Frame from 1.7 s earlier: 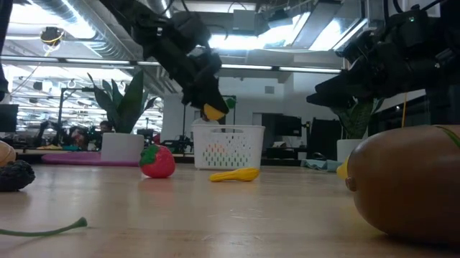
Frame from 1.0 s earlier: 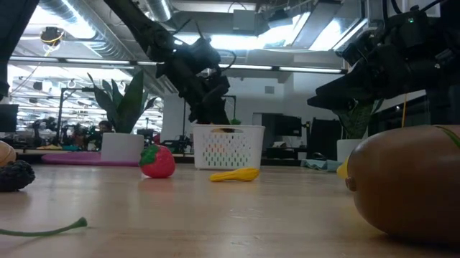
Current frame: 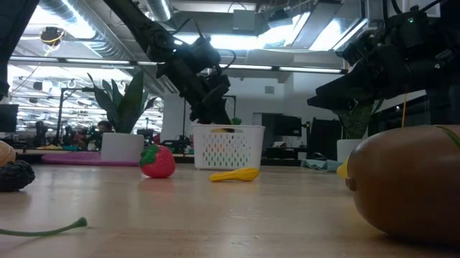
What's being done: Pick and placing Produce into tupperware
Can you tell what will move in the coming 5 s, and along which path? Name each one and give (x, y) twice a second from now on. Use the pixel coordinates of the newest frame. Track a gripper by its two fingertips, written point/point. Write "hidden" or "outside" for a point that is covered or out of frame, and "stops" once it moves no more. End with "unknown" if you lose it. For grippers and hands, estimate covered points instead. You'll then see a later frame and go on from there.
yellow toy produce with green top: (222, 129) (222, 129) (226, 120) (226, 136) (224, 151) (224, 154) stops
robot's left gripper: (228, 132)/(232, 130) (227, 132)/(231, 131) (230, 124)/(234, 123) (228, 134)/(233, 133) (229, 143)/(233, 143) (224, 144)/(228, 145) (223, 144)/(229, 146) (224, 144)/(230, 145) (222, 143)/(231, 144) (241, 97)/(247, 96) (215, 49)/(215, 39)

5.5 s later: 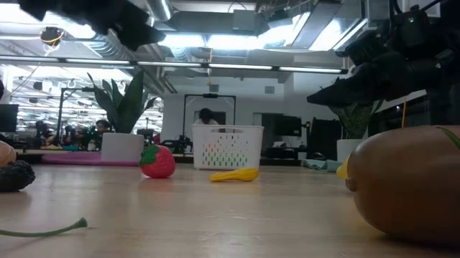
robot's left gripper: (164, 37)/(146, 19) (143, 48)/(116, 28) (140, 47)/(112, 26) (86, 72)/(49, 49) (6, 98)/outside (1, 102)/outside (4, 101)/outside (13, 129)/outside (10, 153)/outside (7, 175)/outside outside
robot's right gripper: (319, 96)/(308, 101) (325, 100)/(308, 100) (312, 73)/(299, 76) (311, 73)/(299, 78) (310, 71)/(299, 77) (307, 64)/(296, 73) stops

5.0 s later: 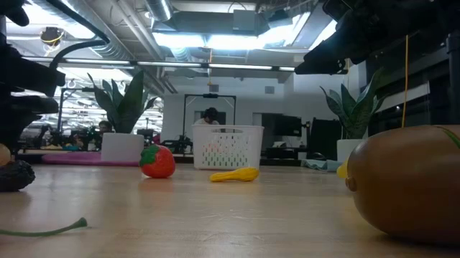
tan toy onion: (1, 156) (0, 158) (37, 117) (102, 43) (132, 50) (150, 53) (172, 66) (185, 78) (197, 82) (221, 88) (234, 97)
robot's left gripper: outside outside (45, 136)/(21, 136) (119, 59)/(109, 49) (156, 61)/(148, 48) (167, 63)/(160, 53) (186, 78)/(182, 71) (193, 87)/(197, 83) (198, 88)/(203, 85) (232, 95)/(238, 92) (238, 107)/(243, 106)
robot's right gripper: (305, 62)/(297, 73) (305, 62)/(297, 73) (306, 63)/(297, 73) (306, 72)/(298, 81) (307, 66)/(296, 74) (313, 56)/(298, 67) (318, 73)/(308, 83) (315, 77)/(307, 85) (313, 79)/(307, 87) (313, 81)/(307, 89) (314, 86)/(308, 94)

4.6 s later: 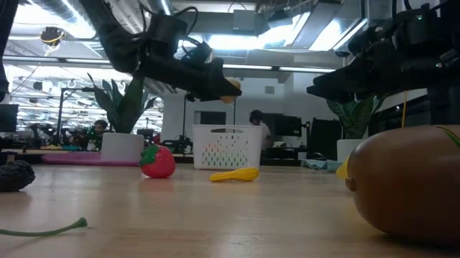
tan toy onion: (229, 90) (236, 99) (230, 99) (231, 113) (232, 127) (233, 144) (234, 154) stops
robot's left gripper: (235, 95)/(241, 93) (238, 105)/(243, 104) (233, 106)/(236, 104) (234, 109)/(237, 107) (234, 134)/(237, 134) (243, 142)/(247, 142) (243, 147)/(246, 147) (241, 148)/(245, 148) (242, 121)/(245, 119) (221, 96)/(224, 93) (183, 65)/(183, 59)
robot's right gripper: (314, 84)/(307, 92) (314, 87)/(308, 94) (314, 88)/(308, 95) (315, 90)/(308, 97) (315, 92)/(309, 99) stops

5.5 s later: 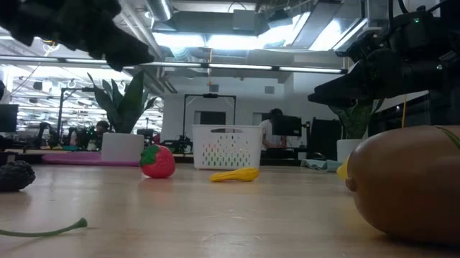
robot's left gripper: (153, 58)/(147, 49) (119, 48)/(95, 34) (117, 47)/(93, 32) (125, 47)/(106, 30) (131, 42)/(114, 25) (149, 64)/(136, 53) (156, 71)/(149, 61) (166, 92)/(166, 84) (163, 98)/(169, 91) (155, 132)/(163, 130) (161, 142)/(169, 141)
robot's right gripper: (315, 93)/(309, 100) (315, 93)/(309, 100) (315, 93)/(309, 100) (315, 94)/(309, 101) (315, 94)/(309, 102) (315, 95)/(309, 102) (318, 105)/(312, 111) (318, 107)/(312, 111) (320, 111)/(313, 115) stops

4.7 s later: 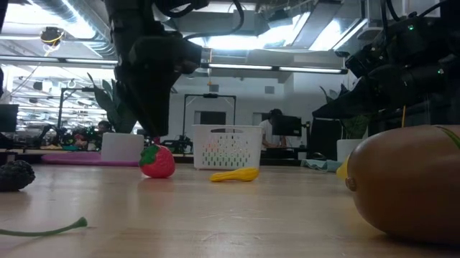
red toy strawberry: (157, 161) (161, 162) (166, 163) (169, 163) (171, 163) (170, 163) (170, 163) (169, 162) (169, 162) (167, 161) (164, 161)
robot's left gripper: (156, 137)/(163, 136) (157, 156)/(165, 156) (160, 160)/(166, 161) (167, 159)/(175, 159) (167, 160)/(175, 159) (165, 160)/(176, 160) (162, 163)/(171, 164) (169, 161)/(179, 163) (166, 173)/(176, 178) stops

